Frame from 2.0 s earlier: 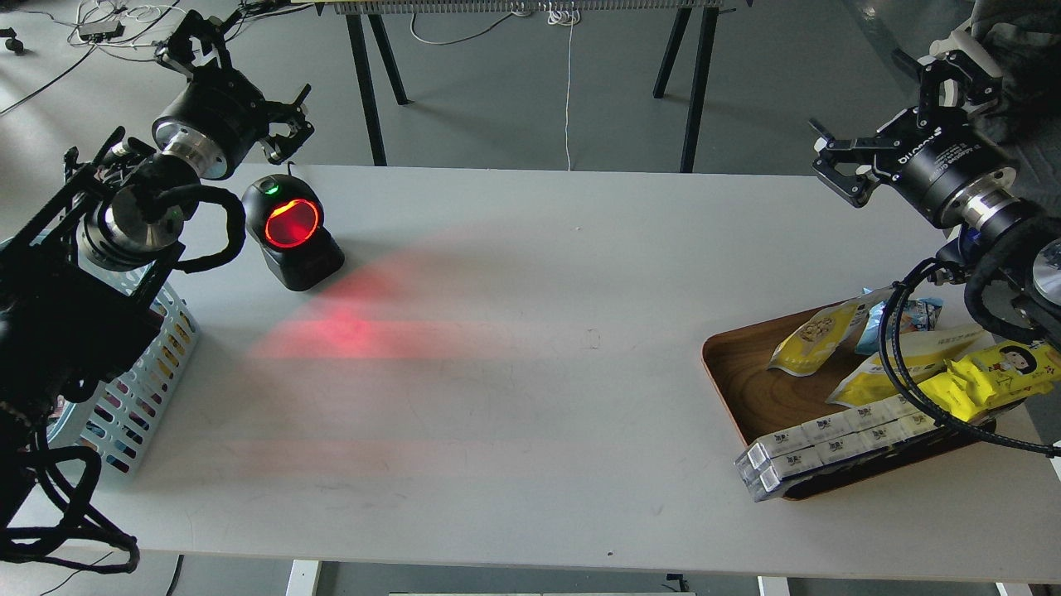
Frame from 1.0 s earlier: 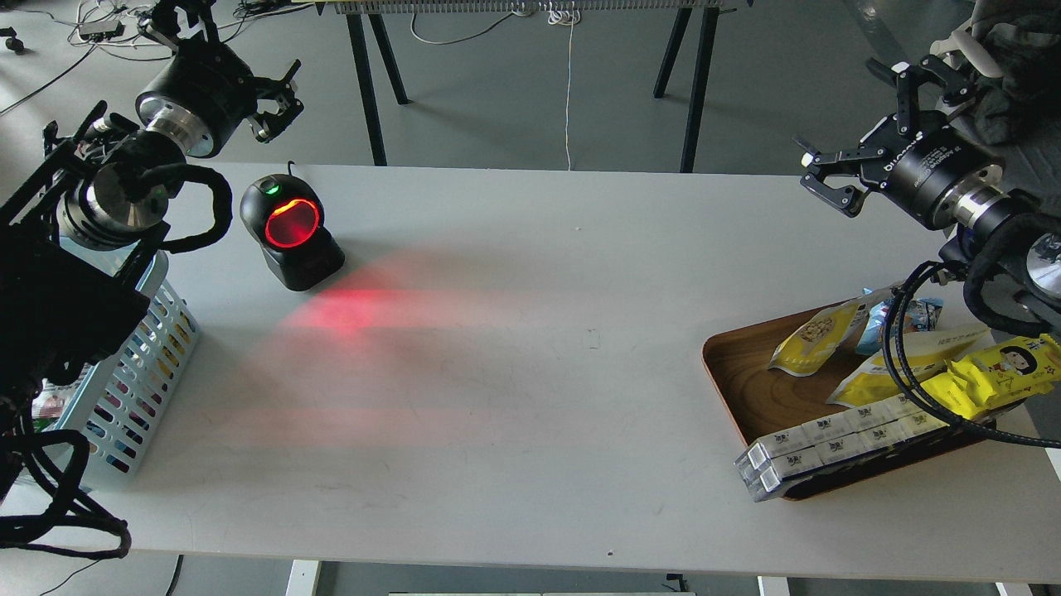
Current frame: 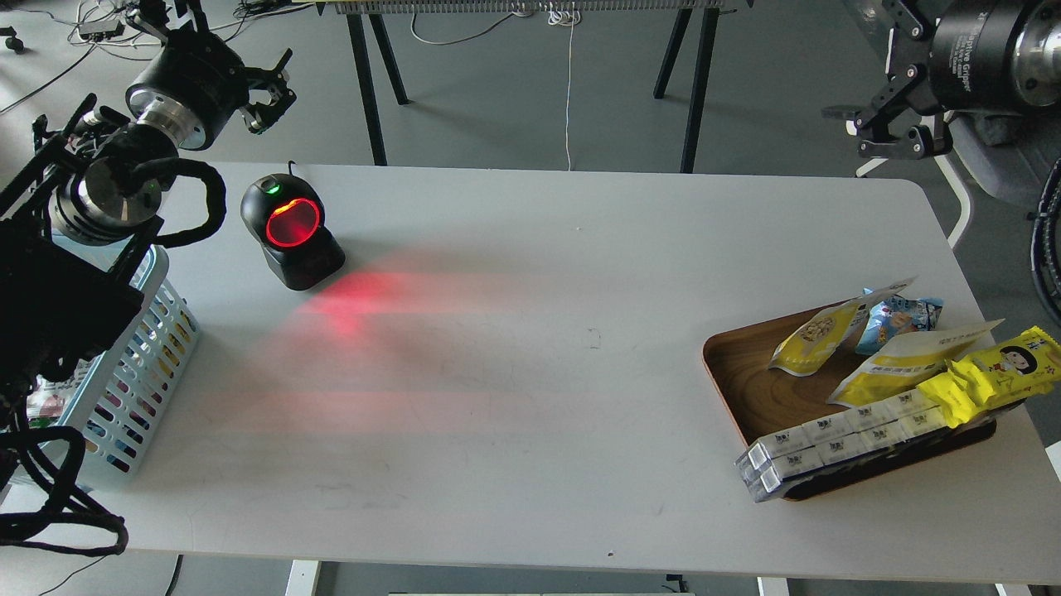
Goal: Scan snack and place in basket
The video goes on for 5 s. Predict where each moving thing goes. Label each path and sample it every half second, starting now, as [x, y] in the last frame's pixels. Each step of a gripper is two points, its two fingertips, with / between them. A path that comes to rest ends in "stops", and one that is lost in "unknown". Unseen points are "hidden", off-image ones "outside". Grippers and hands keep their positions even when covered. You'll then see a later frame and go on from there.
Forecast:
yellow and white snack pouch: [822, 334] [822, 334] [822, 334] [822, 334] [822, 334] [822, 334] [822, 339] [820, 342] [772, 324] [647, 312] [521, 299]
robot's right gripper: [839, 12]/[829, 123] [853, 104]/[854, 204] [871, 185]/[886, 272] [887, 208]/[900, 294] [862, 257]/[872, 323] [859, 285]/[866, 323] [847, 304]/[851, 322] [846, 326]/[846, 326] [827, 272]/[827, 272] [681, 208]/[681, 208] [527, 260]/[527, 260]

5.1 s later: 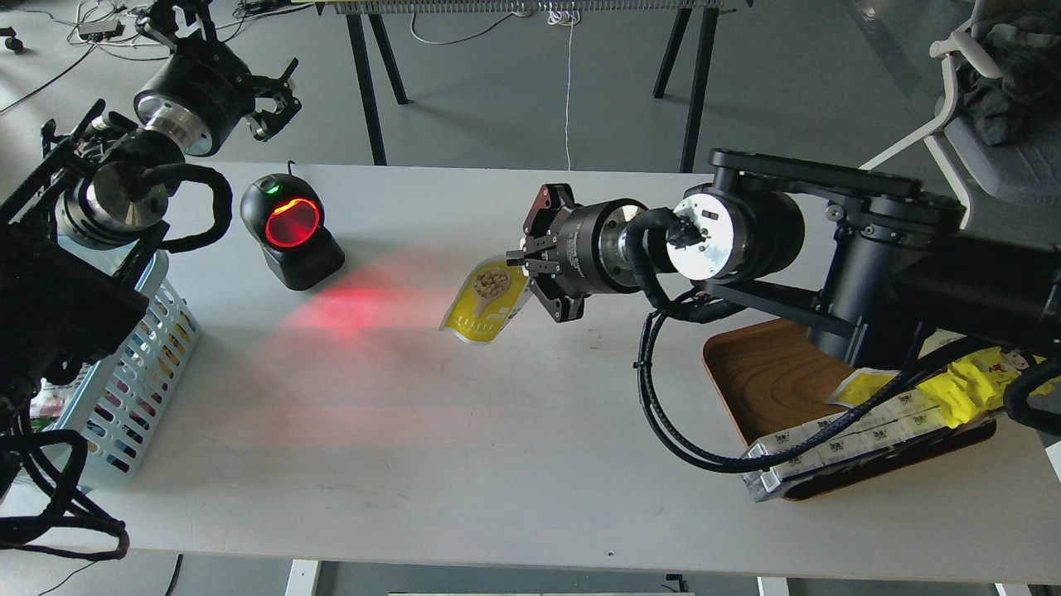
robot's left gripper: [241, 13]/[305, 81] [242, 10]/[306, 79] [240, 10]/[304, 78] outside/[262, 64] outside outside/[178, 10] [381, 180]/[316, 148] [477, 282]/[427, 222] [492, 310]/[448, 257] [481, 298]/[465, 280] [474, 296]/[473, 296]
robot's right gripper: [512, 271]/[512, 272] [505, 281]/[509, 305] [506, 236]/[518, 311] [580, 128]/[580, 210] [792, 15]/[746, 94] [898, 49]/[827, 112] [908, 68]/[836, 128] stops

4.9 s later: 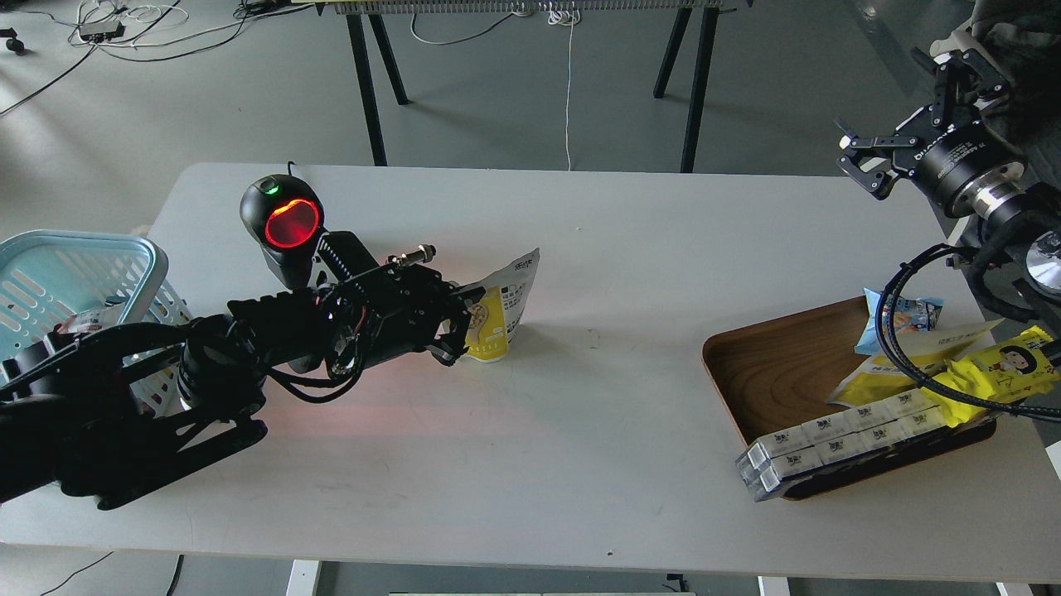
yellow and white snack pouch: [496, 310] [504, 272] [467, 269] [433, 267] [398, 265] [395, 255] [426, 249] [393, 252] [374, 271] [376, 267] [417, 244]
robot's left gripper: [473, 299]/[472, 299] [478, 256]/[477, 255] [409, 254]/[409, 253] [403, 251]/[402, 250] [368, 249]/[367, 248] [366, 244]/[365, 243] [397, 227]/[395, 226] [365, 236]/[363, 235] [348, 256]/[347, 255] [348, 250]/[347, 248] [393, 228]/[392, 227]

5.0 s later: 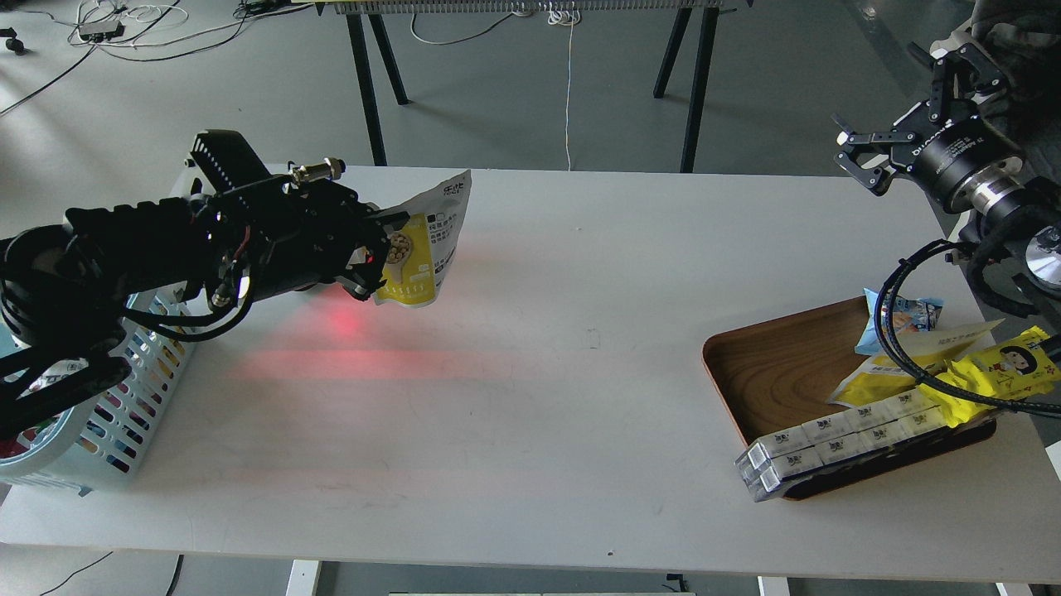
yellow and white snack pouch: [421, 242] [426, 235] [354, 180] [191, 143] [2, 234] [7, 310] [18, 357] [23, 392] [22, 402] stops
robot's left gripper: [396, 224]/[395, 223] [397, 217]/[396, 216] [317, 149]/[316, 148] [77, 64]/[75, 63] outside outside outside outside outside outside [303, 0]/[357, 74]
robot's right gripper: [900, 64]/[830, 126] [899, 64]/[829, 125] [899, 64]/[829, 126] [900, 62]/[830, 124] [899, 59]/[828, 120] [894, 61]/[824, 122] [894, 63]/[824, 124] [892, 64]/[822, 125] [893, 42]/[821, 106] [890, 49]/[820, 112] [895, 64]/[827, 131]

